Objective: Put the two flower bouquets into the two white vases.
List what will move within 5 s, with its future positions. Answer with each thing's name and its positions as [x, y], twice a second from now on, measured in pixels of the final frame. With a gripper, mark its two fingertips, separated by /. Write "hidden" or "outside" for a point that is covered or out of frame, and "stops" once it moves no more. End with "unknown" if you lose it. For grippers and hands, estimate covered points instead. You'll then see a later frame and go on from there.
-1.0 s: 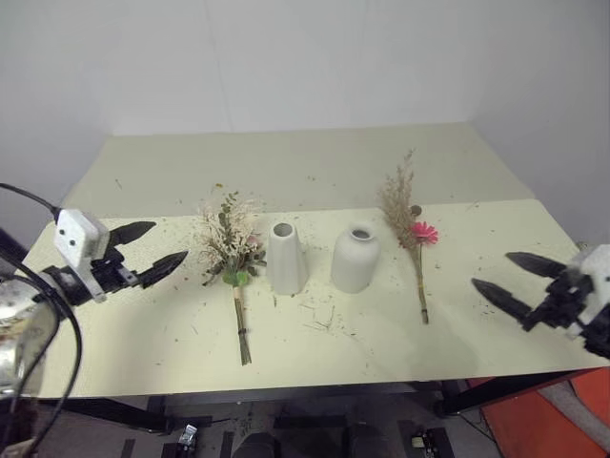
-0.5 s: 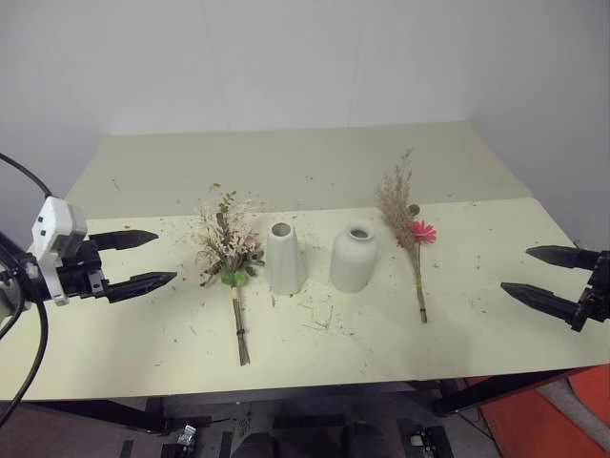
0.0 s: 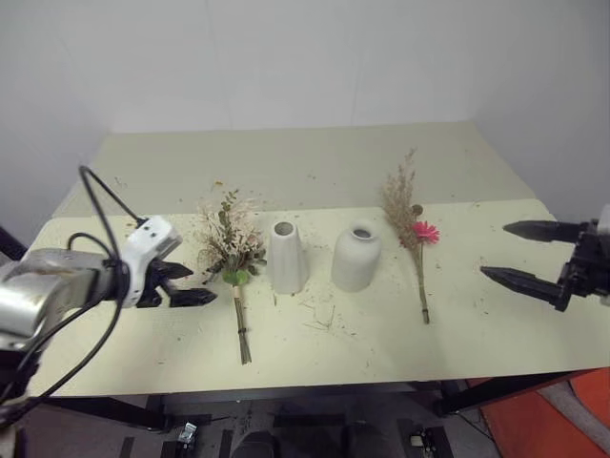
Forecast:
bouquet with pale pink roses: [232, 259] [227, 258] [205, 186] [254, 55] [293, 68] [297, 79] [286, 69] [290, 79] [295, 107] [299, 128] [286, 153]
left gripper: [193, 272]/[217, 296] [235, 295]/[241, 300] [205, 225]/[207, 228] [273, 116]/[278, 120] [306, 126]/[311, 131] [307, 138]/[313, 143] [299, 127]/[304, 131] [301, 135]/[307, 139] [303, 170]/[308, 174] [282, 186]/[306, 213] [258, 217]/[269, 258]
right gripper: [503, 227]/[480, 268] [469, 211]/[457, 260] [468, 213]/[459, 263] [451, 215]/[443, 257] [446, 216]/[438, 259] [448, 216]/[438, 260] [448, 216]/[437, 259] [447, 220]/[437, 263] [446, 219]/[435, 262] [445, 218]/[434, 260] [448, 235]/[427, 261]

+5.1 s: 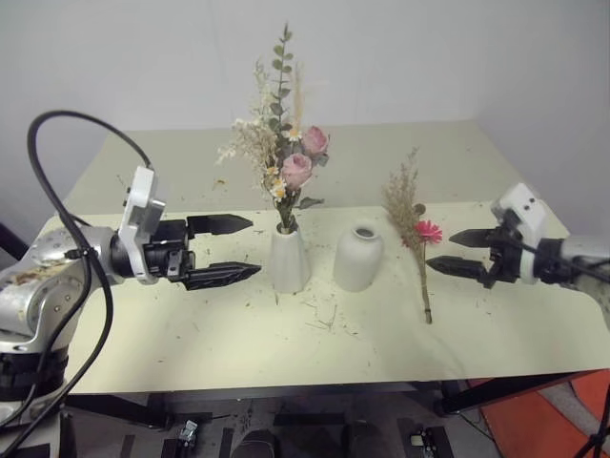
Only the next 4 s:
dried grass bouquet with magenta flower: [412, 228] [408, 227] [432, 170] [470, 76] [407, 69] [372, 91] [357, 123] [367, 157] [366, 157]
left gripper: [254, 223]/[261, 267] [262, 222]/[265, 272] [260, 221]/[265, 271] [254, 218]/[261, 267] [251, 218]/[259, 265] [250, 218]/[259, 265] [249, 217]/[258, 265] [245, 216]/[253, 264] [236, 223]/[247, 269]
right gripper: [449, 239]/[426, 261] [416, 264]/[409, 272] [424, 222]/[421, 227] [438, 143]/[439, 150] [380, 144]/[380, 151] [350, 167]/[349, 172] [346, 197]/[340, 208] [388, 223]/[366, 252] [433, 239]/[414, 269]

